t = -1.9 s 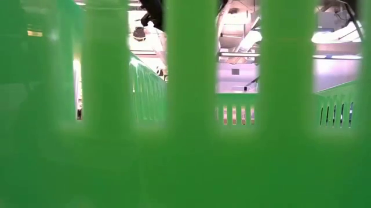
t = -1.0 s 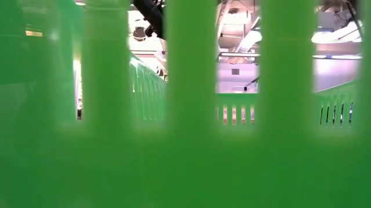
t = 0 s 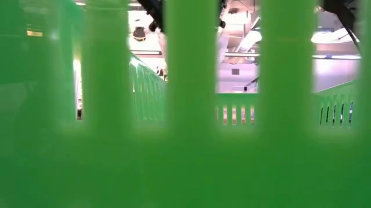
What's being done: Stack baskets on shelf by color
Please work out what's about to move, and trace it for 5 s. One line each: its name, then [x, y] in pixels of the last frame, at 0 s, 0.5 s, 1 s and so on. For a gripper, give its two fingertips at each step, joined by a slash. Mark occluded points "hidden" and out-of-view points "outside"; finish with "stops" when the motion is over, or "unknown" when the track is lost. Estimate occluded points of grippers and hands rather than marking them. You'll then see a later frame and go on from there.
clear plastic bin: [194, 57] [185, 38] [184, 33] [187, 38] [185, 51] stops
left gripper: [179, 44]/[182, 42] [186, 21]/[190, 20] [176, 16]/[179, 15] [173, 24]/[176, 23] [174, 39]/[177, 37] stops
right gripper: [201, 42]/[205, 44] [202, 40]/[206, 42] [202, 28]/[206, 29] [207, 24]/[212, 26] [207, 23]/[212, 24] [211, 25]/[216, 27] [210, 28]/[214, 29] [228, 32]/[234, 34] [230, 39]/[235, 40] [235, 36]/[241, 39] [214, 43]/[220, 46]

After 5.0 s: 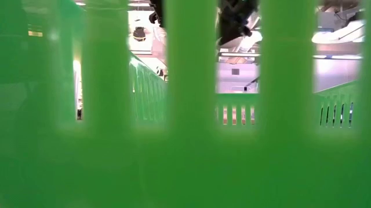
clear plastic bin: [185, 49] [185, 49] [189, 42] [196, 42] [204, 42] [223, 20] [220, 45] [220, 62] [222, 65] [224, 68] [224, 82]
left gripper: [174, 38]/[177, 36] [174, 37]/[178, 35] [179, 30]/[182, 28] [187, 23]/[190, 21] [191, 17]/[195, 16] [191, 3]/[196, 2] [191, 25]/[195, 24] [190, 40]/[195, 39] [190, 44]/[196, 43] [190, 46]/[197, 45] [189, 52]/[199, 51]
right gripper: [214, 43]/[220, 46] [211, 59]/[216, 61] [210, 64]/[216, 64] [209, 62]/[213, 64] [217, 66]/[220, 67] [259, 29]/[263, 30] [253, 57]/[256, 59] [251, 73]/[254, 74] [253, 69]/[257, 70] [255, 68]/[259, 69] [254, 80]/[258, 80]

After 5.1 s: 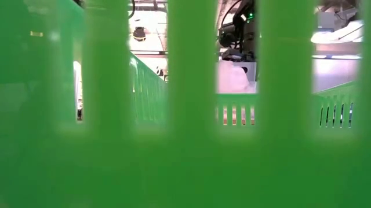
clear plastic bin: [224, 85] [227, 87] [230, 88] [233, 89] [236, 91] stops
left gripper: [188, 53]/[200, 52] [188, 53]/[200, 52] [185, 50]/[198, 47] [183, 47]/[197, 42] [180, 43]/[195, 38] [178, 40]/[194, 35] [177, 38]/[192, 32] stops
right gripper: [254, 83]/[257, 83] [252, 81]/[257, 81] [249, 74]/[255, 74] [246, 66]/[253, 67] [243, 59]/[250, 60] [234, 66]/[239, 67] [225, 74]/[228, 74] [223, 69]/[226, 69] [223, 67]/[226, 68] [228, 51]/[231, 51] [228, 50]/[231, 50]

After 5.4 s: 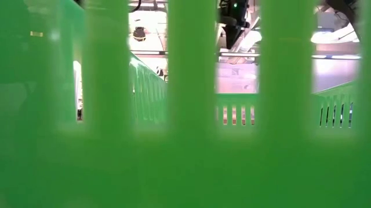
clear plastic bin: [237, 91] [237, 91] [237, 91] [237, 91] [236, 91] [235, 91] [233, 91] [231, 91] [228, 91] stops
right gripper: [227, 49]/[230, 50] [224, 67]/[228, 67] [226, 70]/[229, 71] [228, 65]/[231, 65] [230, 66]/[233, 67] [233, 72]/[235, 72] [234, 74]/[237, 74] [235, 75]/[238, 75] [237, 76]/[239, 76] [236, 80]/[239, 80] [232, 73]/[235, 74]

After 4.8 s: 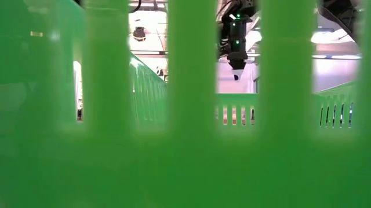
clear plastic bin: [228, 93] [228, 93] [228, 93] [232, 93] [236, 93] [239, 94] stops
left gripper: [177, 38]/[192, 32] [177, 38]/[192, 32] [177, 38]/[192, 32] [177, 38]/[192, 32] [177, 38]/[192, 32] [140, 38]/[148, 32] [116, 38]/[119, 32] stops
right gripper: [235, 81]/[238, 81] [227, 58]/[230, 58] [230, 71]/[234, 71] [237, 75]/[241, 75] [245, 79]/[249, 79] [227, 57]/[231, 57] [219, 30]/[222, 31] [239, 23]/[246, 24] [268, 23]/[281, 23] [269, 47]/[298, 45] [274, 70]/[301, 66]

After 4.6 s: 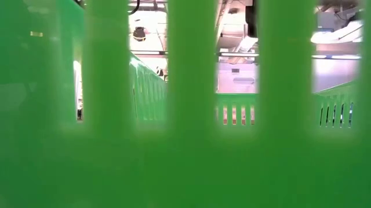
green slotted plastic basket: [191, 113] [191, 113] [191, 113] [184, 107] [157, 74] [183, 40] [183, 36] [183, 32] [181, 45] [171, 54] [160, 47]
left gripper: [116, 38]/[119, 32] [116, 38]/[119, 32] [116, 38]/[119, 32] [113, 38]/[116, 32] [118, 38]/[122, 33] [141, 34]/[145, 29] [149, 33]/[153, 26] [157, 33]/[161, 23] [157, 38]/[162, 29] [151, 46]/[158, 39] [147, 46]/[152, 42]
right gripper: [270, 52]/[301, 49] [275, 74]/[301, 70] [280, 97]/[301, 91] [272, 116]/[281, 115] [242, 75]/[252, 77] [208, 29]/[213, 27] [205, 27]/[209, 25] [202, 25]/[206, 24] [199, 37]/[202, 37] [190, 46]/[193, 45] [181, 37]/[185, 36]

